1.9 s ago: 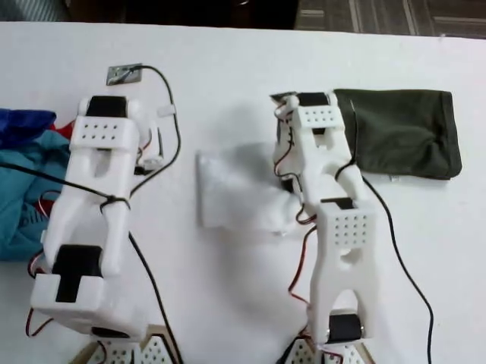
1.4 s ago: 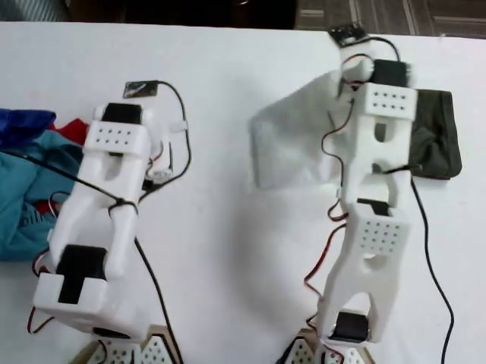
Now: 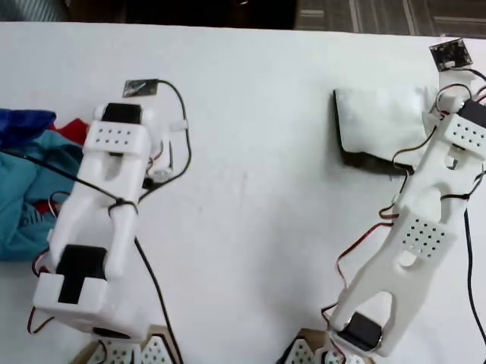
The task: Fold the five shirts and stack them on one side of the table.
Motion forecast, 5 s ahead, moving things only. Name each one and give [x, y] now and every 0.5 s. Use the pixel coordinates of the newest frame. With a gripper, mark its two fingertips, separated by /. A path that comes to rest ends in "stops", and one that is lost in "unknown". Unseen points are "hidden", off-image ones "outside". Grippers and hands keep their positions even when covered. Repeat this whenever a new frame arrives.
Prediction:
blue T-shirt with white print: [20, 127] [20, 127] [20, 127] [20, 127] [32, 112] [96, 105] [172, 137] [176, 163] [161, 186] stops
left gripper: [128, 171]/[123, 170] outside outside outside outside [84, 34]/[77, 30] [136, 11]/[127, 7] [84, 89]/[71, 80] [66, 205]/[43, 186] [115, 215]/[86, 186] [143, 219]/[110, 183]
right gripper: [433, 123]/[438, 125] [432, 121]/[447, 127] [428, 127]/[451, 136] [406, 172]/[431, 181] [388, 214]/[408, 220] [381, 228]/[398, 232] stops

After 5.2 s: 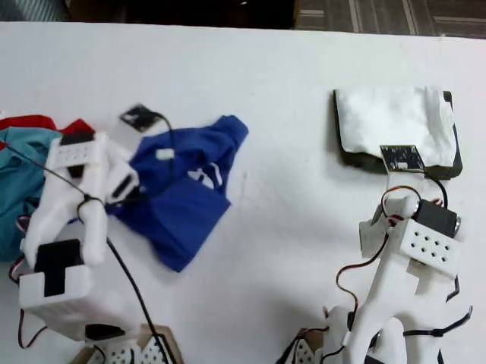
blue T-shirt with white print: [163, 188] [155, 185] [152, 185] [151, 185] [153, 185] [155, 186] [155, 186] [149, 184] [156, 181] [187, 184] [223, 190]
left gripper: [121, 209]/[93, 178] [104, 185]/[80, 159] [102, 182]/[76, 155] [107, 190]/[79, 161] [105, 191]/[79, 164] [103, 193]/[80, 168] [102, 184]/[94, 175] [88, 161]/[84, 156] [83, 157]/[78, 152] [99, 165]/[95, 161] [121, 176]/[116, 171]
right gripper: [380, 230]/[395, 234] [382, 225]/[398, 228] [352, 221]/[370, 221] [301, 218]/[323, 212] [250, 213]/[272, 202] [199, 209]/[222, 192] [191, 197]/[214, 177] [186, 215]/[194, 208] [208, 198]/[213, 194] [252, 188]/[258, 185] [301, 183]/[306, 180]

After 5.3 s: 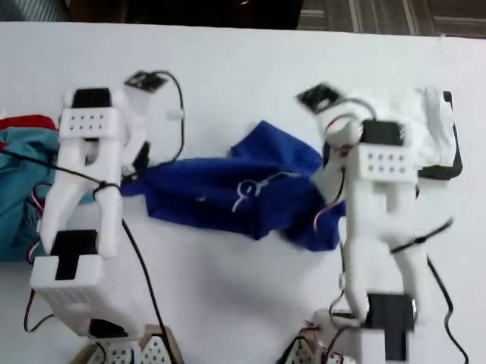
blue T-shirt with white print: [245, 193] [250, 197] [255, 201] [257, 205] [240, 214] [236, 217] [236, 217] [236, 218] [236, 218] [238, 213] [248, 202]
left gripper: [134, 182]/[129, 177] [136, 187]/[131, 182] [138, 191]/[133, 186] [139, 222]/[135, 217] [113, 250]/[108, 245] [106, 254]/[102, 249] [106, 254]/[102, 248] [106, 253]/[101, 248] [106, 253]/[101, 247] [110, 244]/[105, 239] [126, 211]/[121, 206]
right gripper: [330, 180]/[336, 177] [332, 173]/[338, 170] [334, 165]/[340, 163] [313, 143]/[333, 138] [265, 141]/[292, 134] [237, 152]/[263, 141] [233, 159]/[253, 150] [233, 164]/[246, 159] [236, 167]/[242, 164] [254, 149]/[260, 147] [298, 124]/[304, 122]

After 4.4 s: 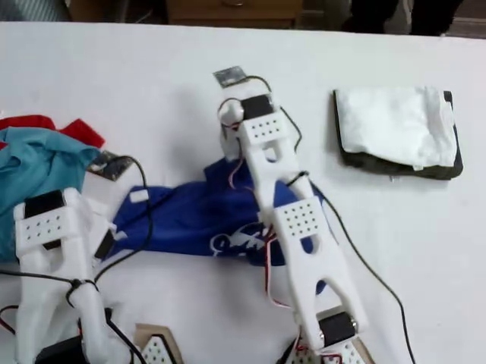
blue T-shirt with white print: [236, 217] [246, 199] [254, 213] [243, 226] [249, 230] [256, 231] [256, 231] [256, 231] [256, 231] [259, 230] [272, 222]
left gripper: [106, 253]/[101, 247] [126, 212]/[121, 206] [125, 209]/[120, 205] [139, 217]/[118, 194] [153, 245]/[129, 209] [162, 266]/[140, 230] [166, 277]/[143, 241] [164, 274]/[149, 248] [161, 267]/[152, 252] [159, 249]/[155, 244] [160, 205]/[156, 200]
right gripper: [245, 157]/[251, 155] [289, 115]/[295, 114] [330, 158]/[336, 156] [334, 213]/[340, 211] [349, 222]/[355, 221] [356, 221]/[362, 221] [356, 221]/[362, 221] [356, 221]/[362, 221] [355, 223]/[361, 223] [355, 222]/[361, 221] [364, 186]/[370, 185]

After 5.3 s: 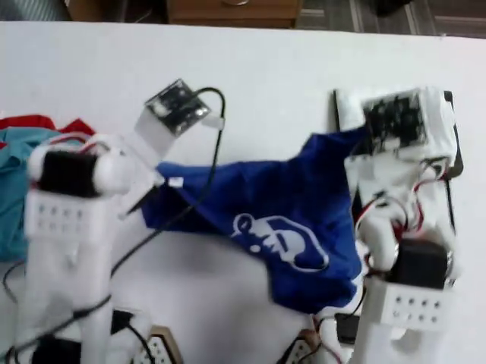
blue T-shirt with white print: [275, 213] [272, 184] [296, 163] [303, 154] [300, 154] [295, 158] [283, 158] [264, 151] [269, 147] [287, 180] [296, 225]
left gripper: [156, 187]/[151, 181] [150, 149]/[144, 144] [159, 140]/[154, 134] [154, 132]/[149, 126] [135, 127]/[129, 121] [103, 129]/[97, 123] [115, 122]/[109, 116] [94, 99]/[87, 93] [59, 93]/[50, 85] [53, 134]/[42, 124] [58, 163]/[46, 154]
right gripper: [367, 150]/[374, 149] [396, 76]/[405, 74] [407, 51]/[415, 50] [409, 41]/[418, 39] [415, 41]/[425, 40] [447, 47]/[460, 48] [428, 42]/[439, 41] [430, 37]/[441, 37] [455, 47]/[469, 47] [469, 100]/[483, 101] [474, 152]/[484, 155]

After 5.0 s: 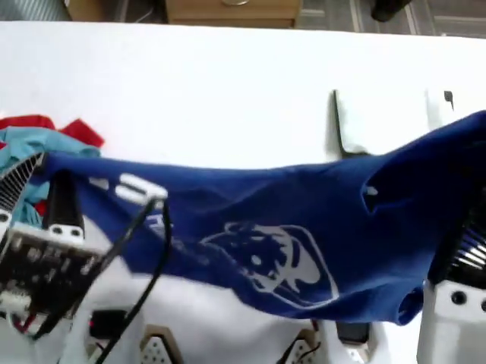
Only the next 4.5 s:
blue T-shirt with white print: [296, 225] [260, 186] [244, 177] [242, 181] [241, 184] [240, 187] [240, 190] [240, 198] [242, 205] [245, 215]
left gripper: [58, 163]/[46, 154] [106, 138]/[99, 131] [131, 104]/[126, 99] [134, 111]/[129, 106] [137, 119]/[132, 114] [140, 122]/[135, 117] [141, 116]/[136, 112] [136, 142]/[132, 137] [135, 170]/[131, 166] [139, 206]/[134, 202]
right gripper: [474, 152]/[484, 155] [421, 58]/[431, 58] [376, 68]/[384, 68] [353, 78]/[359, 78] [329, 89]/[335, 88] [318, 95]/[324, 95] [326, 97]/[332, 96] [329, 108]/[334, 107] [339, 111]/[344, 111] [344, 150]/[349, 149]

